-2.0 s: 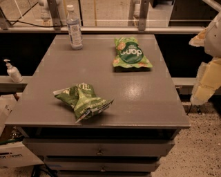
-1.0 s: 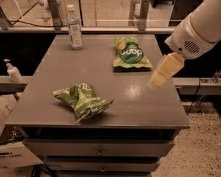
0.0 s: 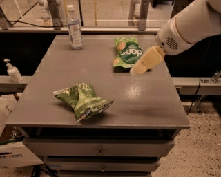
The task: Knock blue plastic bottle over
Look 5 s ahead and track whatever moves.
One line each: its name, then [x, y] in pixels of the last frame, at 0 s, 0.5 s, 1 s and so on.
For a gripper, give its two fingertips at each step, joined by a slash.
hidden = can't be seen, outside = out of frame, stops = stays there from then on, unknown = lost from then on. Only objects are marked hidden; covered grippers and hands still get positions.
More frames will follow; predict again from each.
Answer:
clear plastic bottle with blue label: [74, 28] [74, 28] [74, 28] [74, 28] [74, 28] [74, 28] [74, 28] [74, 28] [72, 29] [70, 29] [73, 28]
robot gripper with yellow fingers: [133, 74]/[132, 71] [118, 66]/[116, 63] [102, 57]/[101, 55] [88, 50]/[88, 48] [79, 44]/[79, 42] [71, 39]/[71, 37] [63, 34]/[64, 32] [57, 29]/[60, 27] [56, 27]/[60, 25] [58, 25]/[62, 25] [63, 23]/[66, 23]

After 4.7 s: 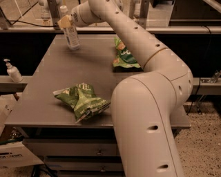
clear plastic bottle with blue label: [70, 29] [77, 27] [89, 23] [103, 24] [115, 26] [123, 33] [130, 39] [126, 47] [116, 53] [109, 55] [102, 58]
robot gripper with yellow fingers: [59, 25]/[62, 25] [67, 22]/[70, 22] [80, 19]/[83, 18] [95, 20]/[96, 19] [107, 22]/[107, 21] [114, 32]/[114, 29] [121, 41]/[120, 38] [117, 51]/[116, 46] [109, 59]/[109, 52] [103, 62]/[103, 54] [97, 65]/[97, 57]

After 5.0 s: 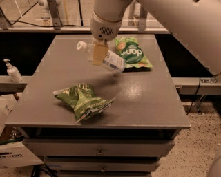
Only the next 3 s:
clear plastic bottle with blue label: [102, 58] [98, 69] [97, 73] stops
robot gripper with yellow fingers: [97, 65]/[97, 57] [95, 72]/[96, 62] [94, 75]/[95, 64] [96, 74]/[97, 63] [112, 72]/[111, 64] [129, 71]/[128, 65] [146, 72]/[145, 67]

